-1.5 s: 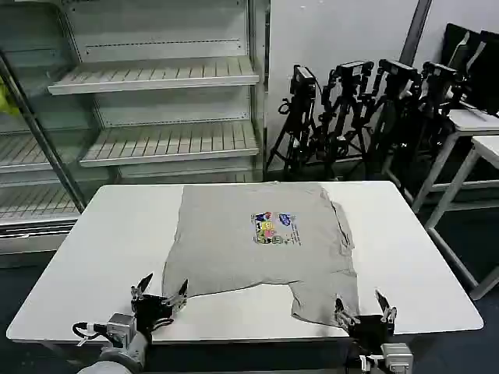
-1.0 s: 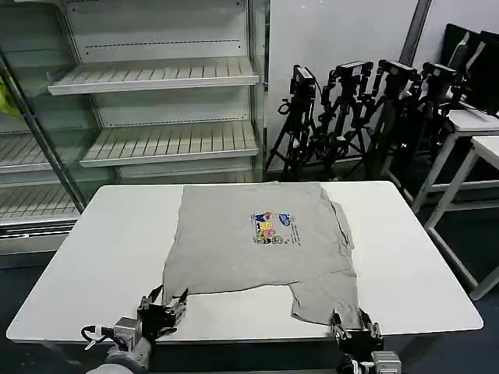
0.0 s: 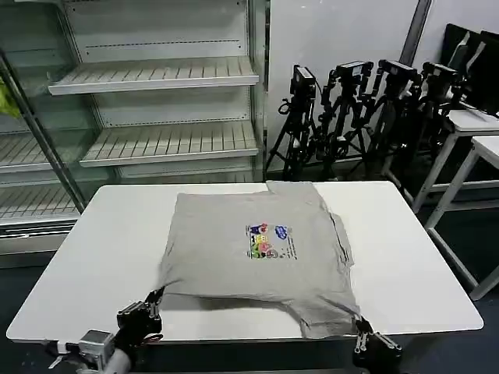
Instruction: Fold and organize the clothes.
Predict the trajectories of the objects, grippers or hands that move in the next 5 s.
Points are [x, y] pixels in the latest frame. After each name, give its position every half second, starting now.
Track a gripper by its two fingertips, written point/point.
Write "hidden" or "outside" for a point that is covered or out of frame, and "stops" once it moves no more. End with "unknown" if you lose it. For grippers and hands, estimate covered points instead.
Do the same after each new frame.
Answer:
gray printed shirt: [260, 253] [258, 245] [257, 238] [256, 233] [257, 232] [256, 235] [256, 241] [256, 247] [258, 257] [260, 267] [261, 270]
robot's left gripper: [161, 287]/[163, 288] [166, 269]/[167, 269] [178, 251]/[179, 251] [170, 243]/[195, 253] [167, 247]/[193, 255] [179, 262]/[180, 262] [178, 269]/[179, 269] [167, 286]/[168, 286] [144, 286]/[175, 298] [149, 243]/[177, 251] [171, 215]/[194, 220]
robot's right gripper: [360, 297]/[360, 297] [354, 256]/[354, 256] [336, 226]/[336, 226] [315, 219]/[340, 212] [325, 233]/[352, 227] [340, 255]/[340, 255] [340, 263]/[340, 263] [343, 285]/[368, 282] [355, 272]/[387, 267] [340, 223]/[367, 220] [318, 195]/[341, 194]

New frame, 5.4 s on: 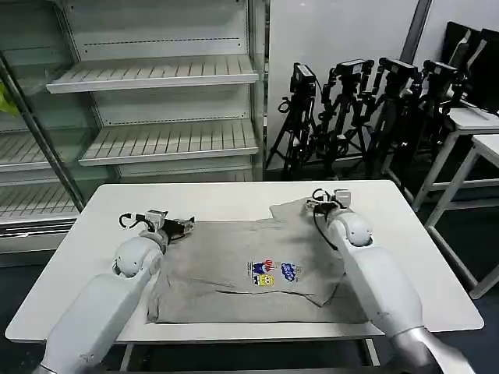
gray printed shirt: [261, 270] [260, 269] [259, 268] [260, 265] [260, 262] [261, 274] [263, 280] stops
robot's left gripper: [169, 212]/[192, 216] [181, 222]/[182, 222] [183, 229]/[184, 229] [180, 225]/[181, 225] [180, 217]/[181, 217] [177, 237]/[178, 237] [166, 265]/[192, 272] [156, 264]/[183, 268] [175, 283]/[179, 283] [185, 279]/[186, 279] [185, 276]/[186, 276]
robot's right gripper: [306, 199]/[328, 197] [309, 201]/[309, 201] [306, 203]/[306, 203] [313, 186]/[313, 186] [328, 187]/[328, 187] [352, 223]/[352, 223] [344, 256]/[373, 252] [353, 264]/[384, 261] [355, 275]/[388, 273] [356, 279]/[390, 278] [357, 280]/[391, 279]

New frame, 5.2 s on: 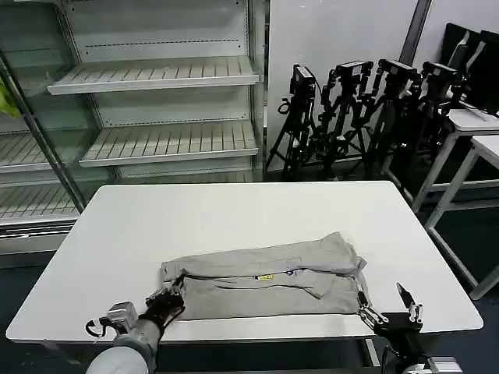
gray printed shirt: [264, 281] [223, 278] [212, 275] [238, 275] [247, 275] stops
robot's left gripper: [181, 275]/[182, 275] [139, 264]/[141, 264] [143, 242]/[144, 241] [227, 242]/[228, 241] [256, 257]/[278, 251] [252, 246]/[274, 241] [198, 247]/[221, 243] [185, 262]/[206, 256] [201, 271]/[221, 265] [206, 263]/[223, 256] [210, 264]/[226, 254]

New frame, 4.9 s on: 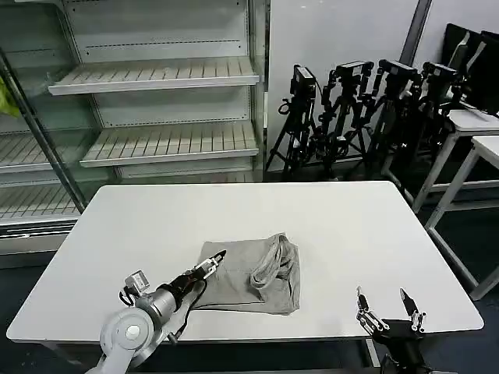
gray printed shirt: [247, 275] [248, 275] [245, 274] [205, 269] [164, 258] [163, 251] [224, 252] [242, 253] stops
robot's left gripper: [210, 264]/[226, 254] [218, 260]/[219, 260] [214, 257]/[215, 256] [177, 248]/[178, 248] [111, 217]/[111, 216] [190, 223]/[190, 223] [249, 233]/[272, 227] [275, 226]/[299, 224] [224, 213]/[251, 215] [169, 238]/[199, 240] [140, 249]/[173, 251]
robot's right gripper: [359, 283]/[395, 284] [361, 282]/[397, 284] [361, 281]/[398, 284] [359, 277]/[396, 279] [353, 273]/[389, 275] [351, 273]/[387, 276] [351, 273]/[386, 276] [351, 267]/[387, 269] [353, 261]/[391, 262] [342, 267]/[378, 266] [336, 269]/[372, 268]

